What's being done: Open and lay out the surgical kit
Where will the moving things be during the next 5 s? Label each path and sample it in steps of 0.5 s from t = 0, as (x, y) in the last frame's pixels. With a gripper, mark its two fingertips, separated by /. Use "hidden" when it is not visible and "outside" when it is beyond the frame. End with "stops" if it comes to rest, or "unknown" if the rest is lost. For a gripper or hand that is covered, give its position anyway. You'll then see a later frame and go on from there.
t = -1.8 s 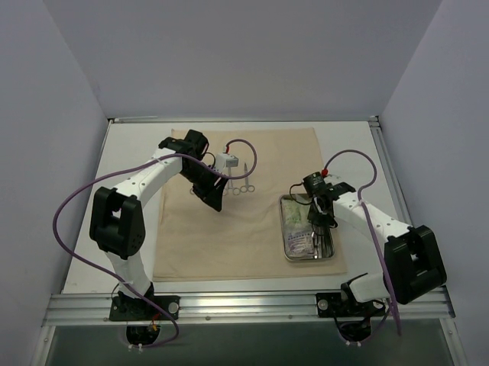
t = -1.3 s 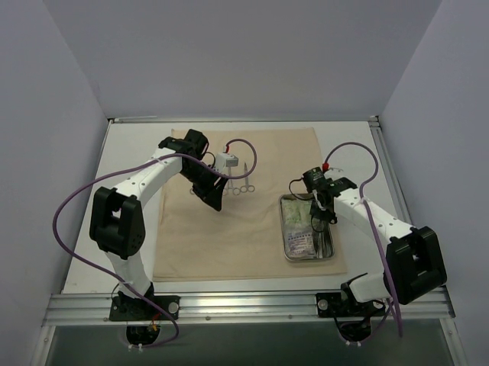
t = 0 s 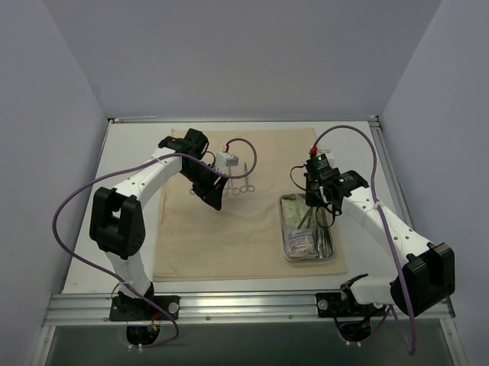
long steel tweezers: (310, 213) (287, 196) (264, 180) (242, 175) (226, 183) (220, 185) (219, 188) (198, 209) (187, 216) (193, 221) (194, 228)
short steel tweezers: (306, 216) (301, 220) (296, 224) stops
robot's left gripper: (216, 203)/(221, 209) (223, 203)/(228, 209) (231, 196)/(235, 203) (213, 182)/(222, 195) (217, 178)/(227, 192) (222, 179)/(226, 185) (224, 187)/(224, 187) (197, 214)/(197, 214) (184, 219)/(184, 219) (194, 222)/(194, 222) (195, 231)/(196, 230)
robot's right gripper: (310, 202)/(313, 202) (307, 209)/(310, 209) (288, 173)/(290, 173) (240, 169)/(242, 168) (228, 173)/(230, 173) (225, 175)/(227, 175) (226, 178)/(231, 178) (228, 171)/(241, 172) (235, 168)/(249, 170) (236, 171)/(251, 172) (237, 172)/(251, 173)

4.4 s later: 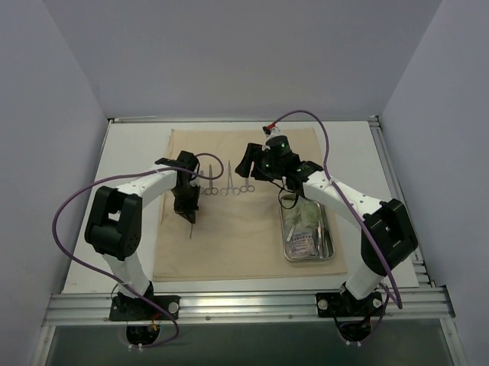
long steel tweezers: (193, 220) (194, 228) stops
robot's left gripper: (194, 222)/(194, 222) (195, 231)/(196, 231) (193, 229)/(201, 229) (174, 193)/(180, 192) (166, 190)/(173, 189) (166, 184)/(175, 183) (176, 181)/(177, 181) (176, 179)/(176, 179) (176, 179)/(177, 179) (175, 172)/(177, 172) (175, 203)/(177, 203)
robot's right gripper: (236, 171)/(251, 172) (237, 171)/(251, 173) (240, 176)/(254, 178) (215, 228)/(224, 224) (175, 267)/(182, 257) (167, 277)/(173, 265) (166, 271)/(167, 268) (166, 272)/(167, 270) (164, 280)/(170, 267) (202, 207)/(204, 206) (222, 211)/(224, 210)

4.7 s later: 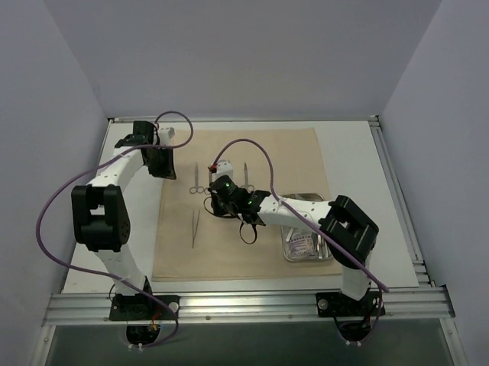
short steel tweezers: (293, 226) (293, 226) (293, 226) (293, 226) (293, 226) (293, 228) (293, 223) (265, 213) (242, 219) (218, 227) (212, 229)
robot's left gripper: (174, 178)/(176, 178) (174, 203)/(176, 204) (169, 196)/(179, 197) (138, 148)/(162, 153) (141, 150)/(165, 152) (148, 152)/(170, 155) (150, 154)/(172, 157) (143, 167)/(165, 170) (137, 178)/(158, 178) (155, 191)/(172, 192) (155, 191)/(171, 192)
robot's right gripper: (211, 206)/(213, 205) (225, 211)/(227, 210) (232, 194)/(239, 193) (289, 209)/(296, 211) (292, 219)/(298, 221) (294, 227)/(297, 228) (293, 218)/(296, 219) (268, 207)/(270, 207) (215, 222)/(218, 222) (210, 224)/(213, 225) (209, 226)/(213, 226)

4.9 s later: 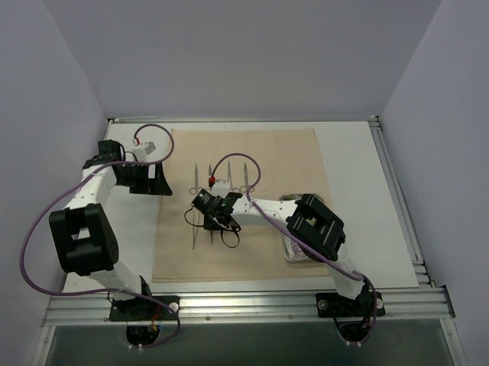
short steel tweezers: (212, 229) (212, 229) (212, 229) (212, 229) (212, 229) (211, 229) (209, 167) (191, 156) (186, 156) (186, 156) (189, 178)
robot's left gripper: (155, 191)/(171, 192) (155, 192)/(171, 192) (155, 192)/(171, 193) (155, 193)/(171, 193) (153, 193)/(170, 194) (155, 195)/(171, 195) (164, 171)/(171, 179) (183, 155)/(186, 172) (192, 162)/(194, 167) (193, 164)/(193, 164) (189, 178)/(189, 178)
robot's right gripper: (209, 226)/(213, 226) (207, 225)/(217, 225) (227, 204)/(238, 205) (277, 208)/(284, 210) (206, 221)/(215, 220) (208, 226)/(211, 226) (203, 174)/(205, 173) (185, 151)/(187, 149) (182, 151)/(184, 150) (184, 151)/(186, 149) (211, 152)/(226, 151)

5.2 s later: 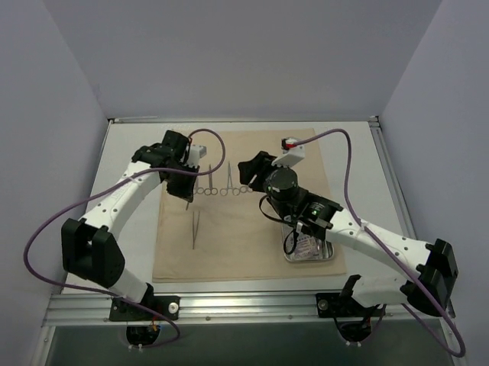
short steel tweezers: (190, 192) (204, 213) (204, 228) stops
robot's left gripper: (192, 200)/(192, 200) (206, 226)/(206, 226) (206, 236)/(206, 236) (206, 236)/(207, 236) (205, 236)/(210, 236) (207, 226)/(214, 226) (202, 198)/(209, 198) (185, 181)/(192, 183) stops
robot's right gripper: (240, 164)/(254, 167) (258, 178)/(271, 183) (262, 180)/(275, 185) (265, 181)/(279, 186) (266, 180)/(280, 185) (262, 179)/(276, 184) (309, 184)/(317, 188) (314, 227)/(320, 229) (322, 233)/(326, 235) (317, 229)/(325, 233) (318, 229)/(321, 231)

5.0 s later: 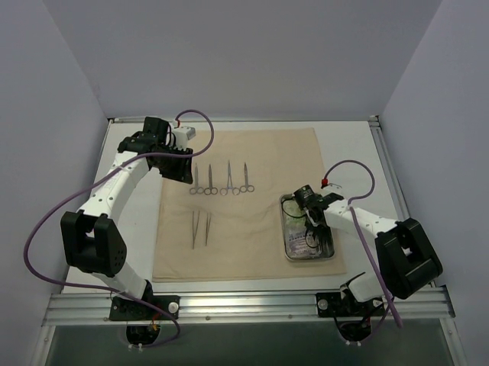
slim steel tweezers: (320, 239) (317, 234) (315, 229) (313, 223) (276, 214) (232, 223) (223, 228) stops
robot's left gripper: (185, 180)/(192, 181) (186, 180)/(193, 181) (186, 180)/(193, 181) (186, 181)/(194, 182) (182, 180)/(190, 181) (175, 179)/(183, 180) stops
robot's right gripper: (318, 229)/(321, 230) (313, 221)/(316, 221) (317, 211)/(320, 212) (319, 203)/(321, 204) (287, 195)/(289, 196) (227, 213)/(229, 213) (222, 217)/(224, 217) stops

